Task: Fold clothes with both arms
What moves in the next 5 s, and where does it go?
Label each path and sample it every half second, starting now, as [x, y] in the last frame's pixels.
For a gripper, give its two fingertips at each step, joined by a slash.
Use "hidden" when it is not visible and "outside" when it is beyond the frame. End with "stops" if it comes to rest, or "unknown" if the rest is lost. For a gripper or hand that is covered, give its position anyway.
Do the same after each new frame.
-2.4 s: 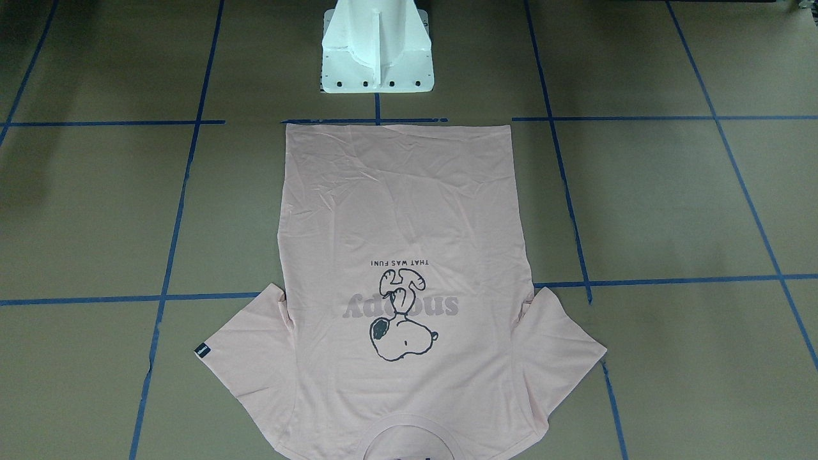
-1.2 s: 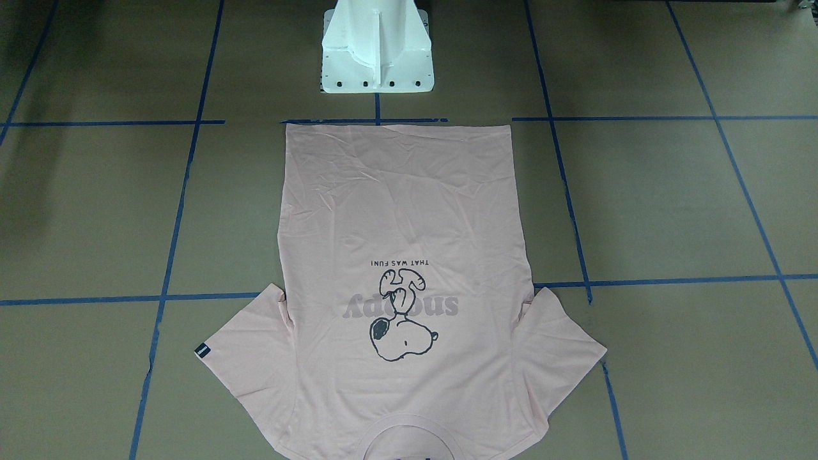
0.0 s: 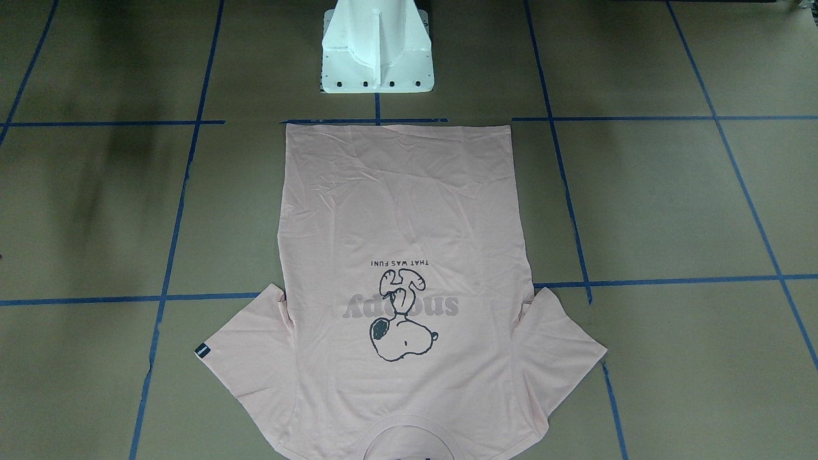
robot's right gripper: outside [153, 315]/[106, 315] [192, 348]/[153, 347] [211, 348]/[177, 346] [215, 352]/[185, 350] [219, 354]/[193, 352] [217, 354]/[197, 352] [219, 353]/[219, 353] [299, 338]/[298, 337] [333, 332]/[332, 332] [340, 341]/[327, 337]

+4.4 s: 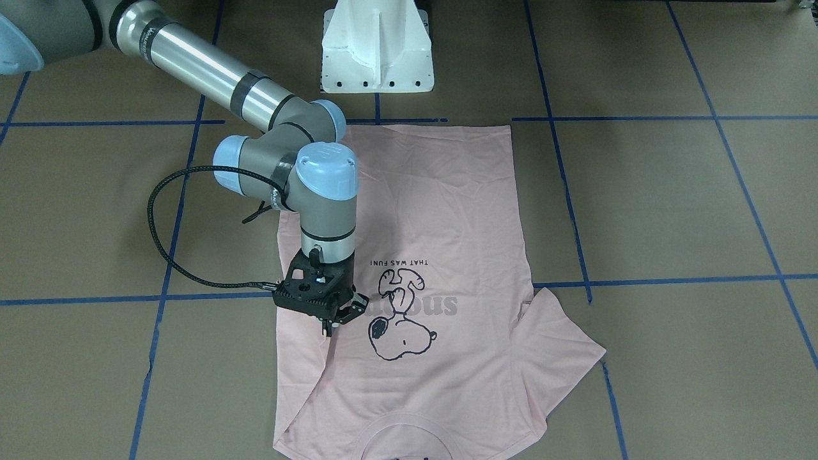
robot's left gripper: outside outside outside [762, 274]/[716, 257] [672, 323]/[640, 317] [612, 343]/[585, 341] [606, 347]/[582, 346] [604, 350]/[584, 349] [590, 351]/[590, 351] [555, 353]/[555, 353] [495, 351]/[495, 351]
robot's right gripper: [329, 333]/[329, 332] [337, 336]/[334, 336] [343, 345]/[302, 335] [244, 325]/[183, 326] [137, 295]/[76, 311] [123, 287]/[63, 304] stops

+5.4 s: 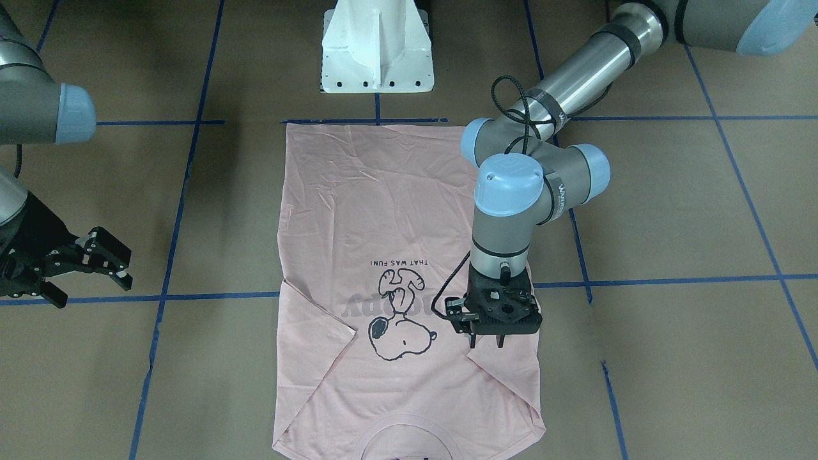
robot's left gripper: [495, 344]/[475, 344] [521, 288]/[469, 279] [524, 212]/[478, 201] [534, 159]/[494, 152] [523, 138]/[495, 136] [510, 132]/[495, 131] [509, 132]/[497, 131] [511, 133]/[498, 132] [510, 133]/[498, 133] [503, 132]/[503, 132] [502, 131]/[501, 131]
robot's right gripper: [130, 286]/[70, 302] [221, 237]/[168, 247] [316, 141]/[272, 144] [321, 97]/[280, 100] [313, 97]/[272, 100] [313, 97]/[272, 100] [313, 97]/[272, 100] [313, 97]/[272, 100] [313, 97]/[272, 100] [310, 104]/[271, 105] [302, 123]/[274, 121]

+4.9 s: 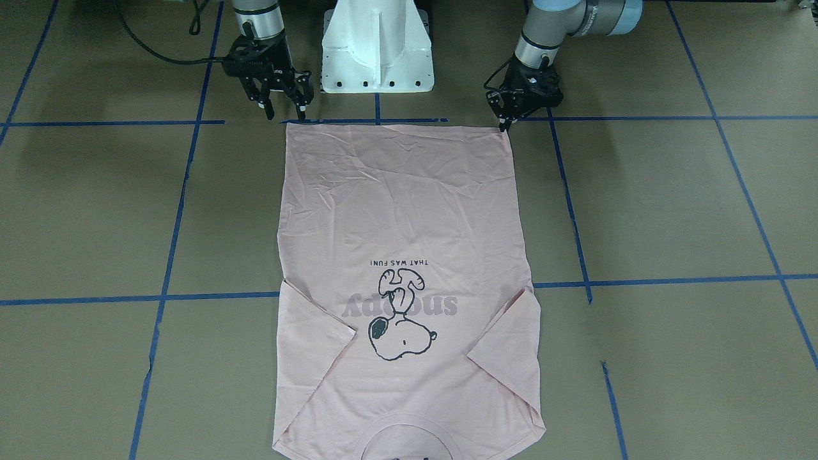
pink Snoopy T-shirt: [405, 303] [405, 303] [405, 303] [405, 303] [405, 303] [405, 303] [403, 248] [401, 182] [405, 207] [409, 238] [413, 247]
robot's left gripper: [502, 132]/[502, 131] [501, 131]/[500, 131] [500, 130]/[500, 130] [500, 130]/[500, 130] [500, 130]/[500, 130] [499, 129]/[499, 129] [495, 105]/[495, 105] [503, 1]/[502, 1] [500, 11]/[499, 11] [519, 115]/[518, 115] [550, 221]/[549, 221]
robot's right gripper: [302, 121]/[273, 119] [301, 127]/[276, 125] [301, 129]/[280, 127] [300, 130]/[281, 128] [298, 130]/[283, 128] [291, 129]/[291, 129] [289, 104]/[288, 104] [258, 25]/[258, 25] [253, 26]/[252, 26] [275, 135]/[274, 135] [287, 232]/[286, 232]

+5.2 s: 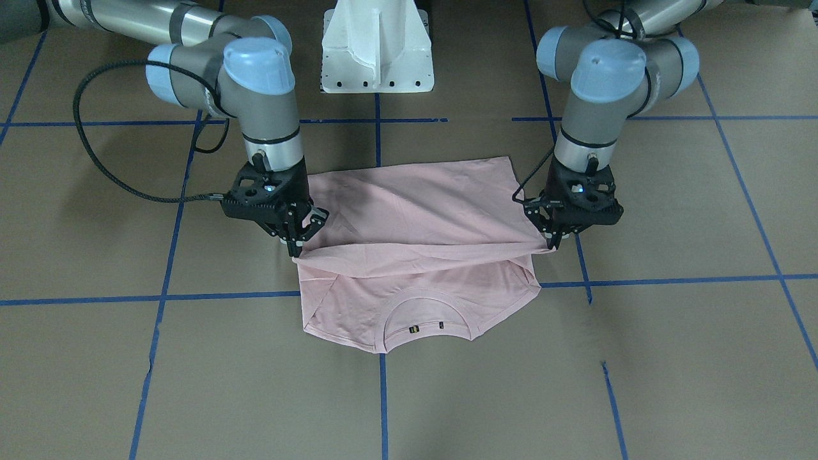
pink Snoopy T-shirt: [414, 250] [414, 251] [414, 253] [414, 253] [414, 253] [414, 253] [414, 253] [414, 253] [415, 253] [424, 257] [433, 261]
robot's left gripper: [552, 246]/[551, 246] [555, 277]/[555, 277] [556, 279]/[555, 279] [556, 280]/[555, 279] [555, 280]/[554, 280] [567, 265]/[535, 261] [575, 213]/[534, 209] [532, 179]/[507, 178] [524, 174]/[501, 174] [519, 174]/[504, 173] [513, 171]/[512, 171]
robot's right gripper: [297, 255]/[296, 255] [292, 287]/[292, 287] [282, 296]/[281, 296] [282, 308]/[281, 308] [277, 312]/[275, 312] [281, 297]/[253, 295] [268, 255]/[218, 255] stops

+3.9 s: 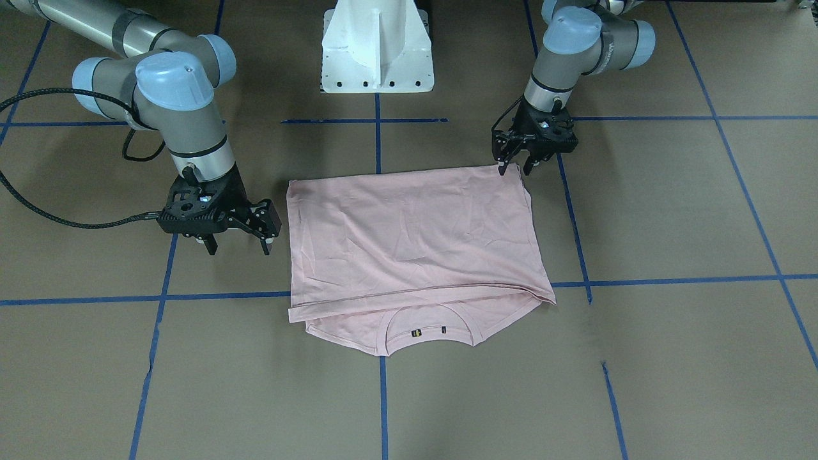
pink Snoopy T-shirt: [414, 253] [423, 257] [432, 261] [441, 265] [464, 285] [486, 305] [509, 325] stops
robot's left gripper: [524, 174]/[501, 173] [520, 174]/[504, 174] [511, 171]/[511, 171] [558, 210]/[557, 210] [612, 326]/[611, 326] [655, 380]/[654, 380] [674, 378]/[630, 365] [672, 371]/[616, 357] [666, 369]/[610, 356] stops
robot's right gripper: [268, 252]/[218, 252] [266, 252]/[217, 252] [266, 252]/[217, 252] [266, 254]/[216, 253] [264, 255]/[215, 254] [266, 256]/[216, 254] [320, 264]/[275, 259] [392, 277]/[358, 270] [399, 282]/[372, 278] stops

